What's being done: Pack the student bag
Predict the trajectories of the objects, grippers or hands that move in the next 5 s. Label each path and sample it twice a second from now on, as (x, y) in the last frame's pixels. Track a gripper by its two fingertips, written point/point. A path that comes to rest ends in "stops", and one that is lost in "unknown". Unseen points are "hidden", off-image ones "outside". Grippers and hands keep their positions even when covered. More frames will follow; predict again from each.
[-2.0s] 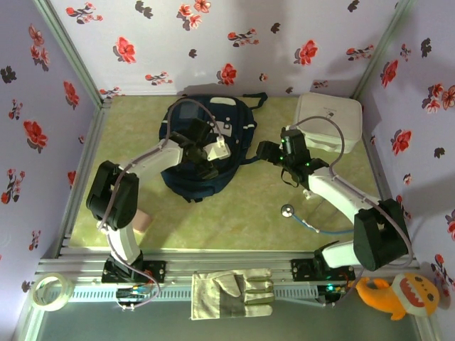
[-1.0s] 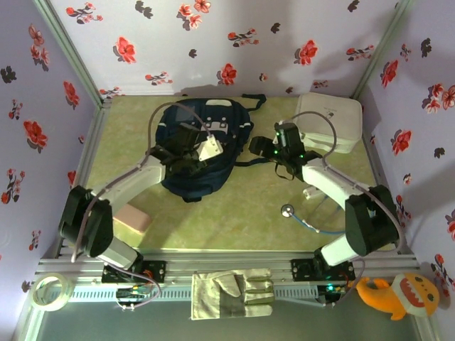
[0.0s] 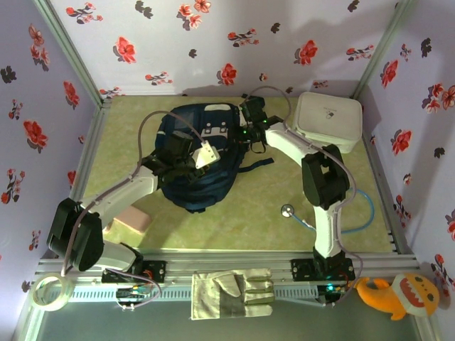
robot's left gripper: (207, 164)/(207, 164) (207, 165)/(207, 165) (207, 165)/(207, 165) (207, 165)/(207, 165) (207, 165)/(207, 165) (206, 165)/(207, 165) (206, 165)/(206, 165) (208, 163)/(208, 163) (214, 159)/(214, 159) (218, 155)/(218, 155) (222, 151)/(222, 152)
robot's right gripper: (232, 136)/(241, 136) (234, 137)/(241, 137) (236, 145)/(243, 145) (236, 143)/(244, 142) (234, 145)/(242, 141) (238, 151)/(242, 148) (240, 149)/(241, 149) (237, 163)/(237, 163) (233, 169)/(234, 169) (230, 169)/(231, 168) (227, 172)/(230, 170)

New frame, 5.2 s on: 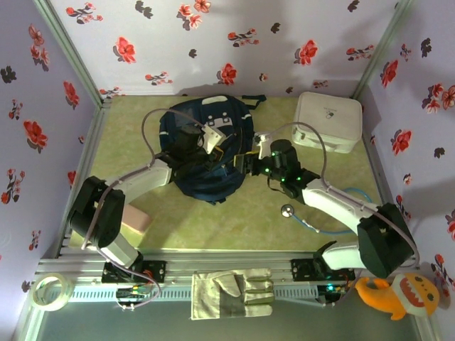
navy blue backpack: (207, 146) (207, 146) (207, 146) (207, 147) (205, 145) (204, 143) (204, 143) (204, 142) (205, 142) (210, 144) (218, 144)
robot's left gripper: (221, 151)/(221, 151) (220, 150)/(220, 150) (217, 150)/(217, 150) (219, 151)/(219, 151) (202, 146)/(215, 150) (204, 169)/(215, 170) (211, 170)/(221, 169) (213, 166)/(220, 166) (215, 164)/(218, 164) (211, 166)/(211, 166) (209, 173)/(209, 173)
robot's right gripper: (236, 158)/(246, 155) (234, 141)/(246, 149) (224, 140)/(233, 149) (223, 136)/(230, 146) (222, 139)/(224, 142) (220, 135)/(221, 137) (219, 133)/(220, 136) (220, 132)/(220, 135) (219, 132)/(220, 135) (226, 136)/(227, 139) (239, 138)/(241, 143)

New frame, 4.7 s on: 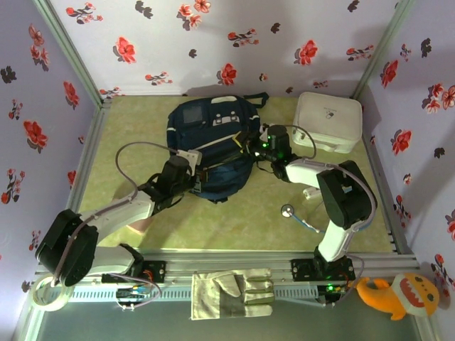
navy blue backpack: (214, 145) (220, 144) (223, 143) (227, 144) (230, 145) (230, 144) (221, 137) (219, 134) stops
robot's left gripper: (205, 173)/(205, 173) (221, 171)/(221, 171) (230, 174)/(230, 174) (216, 174)/(216, 174) (198, 164)/(198, 164) (192, 148)/(192, 148) (168, 144)/(183, 144) (129, 186)/(152, 173) (121, 218)/(142, 202) (125, 220)/(146, 208) (139, 201)/(161, 191)
robot's right gripper: (235, 137)/(236, 140) (241, 137)/(243, 146) (237, 149)/(238, 153) (246, 144)/(247, 146) (247, 140)/(247, 142) (246, 136)/(246, 138) (233, 138)/(234, 139) (232, 138)/(240, 149) (249, 137)/(263, 149) stops

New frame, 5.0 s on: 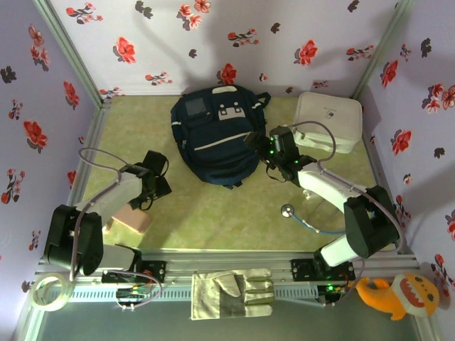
navy blue backpack: (219, 133) (219, 133) (219, 133) (219, 133) (219, 133) (219, 133) (219, 133) (219, 133) (220, 133) (223, 138) (227, 144)
pink pencil case: (131, 217) (131, 217) (131, 216) (148, 192) (193, 166) (215, 155) (224, 152) (241, 152) (272, 153) (270, 152) (259, 152)
robot's left gripper: (139, 201)/(161, 191) (125, 223)/(145, 206) (131, 226)/(145, 212) (144, 206)/(158, 195) (187, 177)/(204, 176) (206, 163)/(220, 169) (209, 161)/(223, 170) (210, 150)/(227, 165) (223, 145)/(231, 157) (226, 150)/(227, 153) (224, 125)/(224, 126)
robot's right gripper: (249, 140)/(263, 153) (248, 141)/(262, 153) (248, 140)/(261, 153) (247, 141)/(260, 154) (234, 139)/(246, 151) (223, 137)/(235, 145) (222, 141)/(226, 144) (257, 132)/(261, 135) (286, 141)/(290, 145) (286, 145)/(290, 150) (285, 141)/(289, 146)

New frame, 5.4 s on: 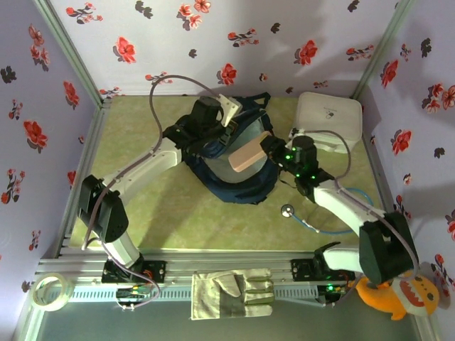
navy blue backpack: (230, 149) (232, 150) (231, 149) (230, 148) (229, 148) (229, 148) (229, 148) (230, 148) (230, 148) (228, 144) (225, 139)
pink pencil case: (251, 151) (228, 143) (225, 143) (222, 143) (222, 141) (222, 140) hidden hidden hidden hidden hidden
robot's left gripper: (233, 123)/(234, 123) (235, 114)/(236, 115) (226, 110)/(227, 110) (226, 110)/(226, 110) (226, 110)/(226, 110) (225, 111)/(226, 111) (222, 119)/(239, 122) (180, 149)/(193, 141) (190, 158)/(196, 153) (197, 155)/(201, 151) (199, 149)/(200, 147)
robot's right gripper: (263, 140)/(266, 144) (242, 130)/(245, 135) (229, 125)/(234, 135) (237, 127)/(242, 135) (230, 138)/(232, 141) (232, 136)/(235, 140) (281, 140)/(288, 150) (272, 148)/(283, 157) (257, 154)/(268, 162) (253, 146)/(262, 153) (248, 127)/(258, 134)

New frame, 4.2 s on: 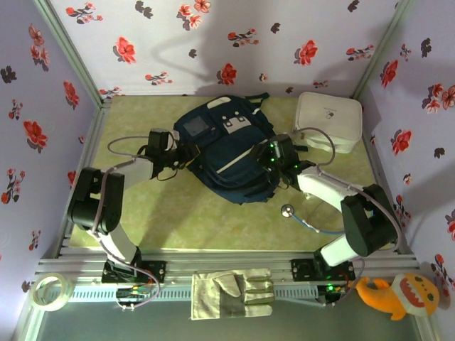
navy blue backpack: (230, 148) (227, 142) (223, 136) (223, 133) stops
robot's left gripper: (194, 157)/(199, 152) (198, 152)/(200, 149) (200, 148)/(201, 146) (205, 140)/(206, 139) (208, 142)/(209, 141) (208, 141)/(209, 140) (208, 139)/(209, 138) (209, 139)/(209, 138) (209, 142)/(210, 141) stops
robot's right gripper: (254, 152)/(264, 160) (249, 134)/(258, 140) (253, 130)/(264, 136) (222, 152)/(233, 154) (209, 158)/(217, 160) (214, 149)/(220, 151) (217, 144)/(221, 146) (222, 146)/(222, 146) (239, 154)/(240, 154) (245, 157)/(249, 158) (244, 157)/(246, 157)

